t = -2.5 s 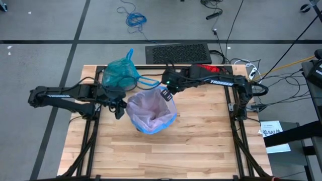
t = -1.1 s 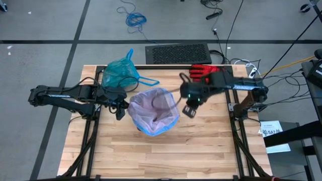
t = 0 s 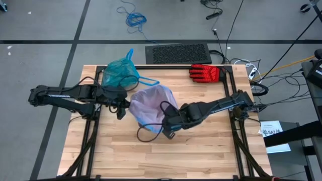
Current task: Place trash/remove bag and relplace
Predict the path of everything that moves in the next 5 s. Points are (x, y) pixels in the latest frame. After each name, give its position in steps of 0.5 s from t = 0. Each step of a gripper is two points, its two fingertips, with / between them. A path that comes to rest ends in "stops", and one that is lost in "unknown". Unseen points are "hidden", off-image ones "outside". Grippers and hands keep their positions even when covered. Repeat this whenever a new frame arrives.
robot's right gripper: (171, 123)/(171, 122) (184, 115)/(185, 114) (154, 121)/(156, 117) (150, 119)/(150, 119) (149, 119)/(149, 119) (150, 125)/(150, 125) (153, 125)/(153, 125) (151, 131)/(151, 131) (150, 123)/(150, 123) (174, 105)/(174, 105) (178, 107)/(178, 107)

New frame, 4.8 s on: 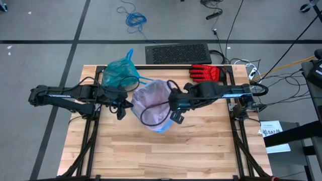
robot's left gripper: (133, 106)/(133, 106) (133, 106)/(133, 106) (129, 106)/(129, 106) (130, 105)/(130, 105) (132, 100)/(132, 100) (137, 98)/(137, 98) (134, 96)/(134, 96) (128, 101)/(128, 101) (127, 99)/(127, 99) (130, 101)/(130, 101) (130, 105)/(130, 105)
robot's right gripper: (175, 105)/(175, 105) (179, 113)/(179, 113) (184, 112)/(184, 112) (178, 100)/(184, 99) (180, 103)/(180, 103) (180, 105)/(180, 105) (180, 107)/(180, 107) stops

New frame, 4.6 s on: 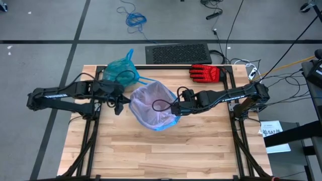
robot's left gripper: (130, 101)/(130, 101) (131, 104)/(131, 104) (132, 103)/(132, 103) (132, 103)/(132, 103) (123, 100)/(123, 100) (123, 100)/(123, 100) stops
robot's right gripper: (182, 107)/(182, 107) (181, 108)/(181, 108) (181, 106)/(182, 106) (183, 105)/(185, 104) (165, 118)/(165, 118) (167, 124)/(167, 124) (163, 125)/(163, 125) (150, 117)/(150, 117) (152, 130)/(152, 130) (156, 135)/(156, 135) (152, 122)/(152, 122)

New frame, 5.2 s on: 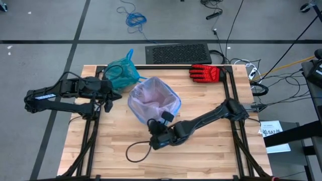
lavender trash bag with blue drawstring: (154, 102) (155, 100) (155, 96) (156, 93) (157, 93) (158, 93) (159, 93) (160, 93) (163, 100) (163, 105) (162, 104)
small trash bin: (154, 104) (155, 103) (156, 99) (156, 96) (157, 95) (158, 96) (159, 96) (160, 96) (163, 103) (163, 107) (162, 106)
robot's right gripper: (152, 125)/(152, 125) (150, 129)/(150, 129) (151, 118)/(151, 118) (150, 120)/(150, 120) (153, 87)/(153, 87) (150, 93)/(150, 93) (153, 95)/(153, 95) (152, 93)/(152, 93) (161, 105)/(161, 105) (156, 106)/(156, 106) (158, 110)/(158, 110)

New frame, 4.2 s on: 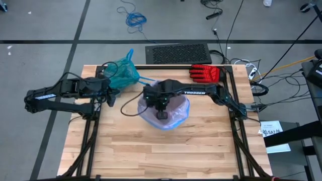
robot's left gripper: (121, 91)/(121, 91) (121, 92)/(121, 92) (121, 92)/(121, 92) (121, 92)/(121, 92) (121, 92)/(121, 92) (121, 92)/(121, 92) (121, 92)/(121, 92) (123, 91)/(123, 91) (123, 91)/(123, 91) (133, 99)/(133, 99) (139, 108)/(139, 108)
robot's right gripper: (159, 108)/(159, 108) (157, 108)/(157, 108) (157, 110)/(157, 110) (158, 110)/(158, 110) (157, 108)/(157, 108) (153, 110)/(153, 108) (152, 97)/(152, 96) (155, 79)/(155, 79) stops

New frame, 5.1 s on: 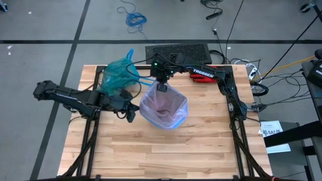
robot's right gripper: (157, 80)/(157, 80) (158, 79)/(158, 79) (159, 84)/(159, 84) (163, 74)/(163, 74) (174, 64)/(174, 64) (165, 77)/(165, 77) (167, 71)/(167, 71) (161, 76)/(161, 76) (162, 80)/(162, 80) (164, 82)/(164, 82) (167, 73)/(167, 73)

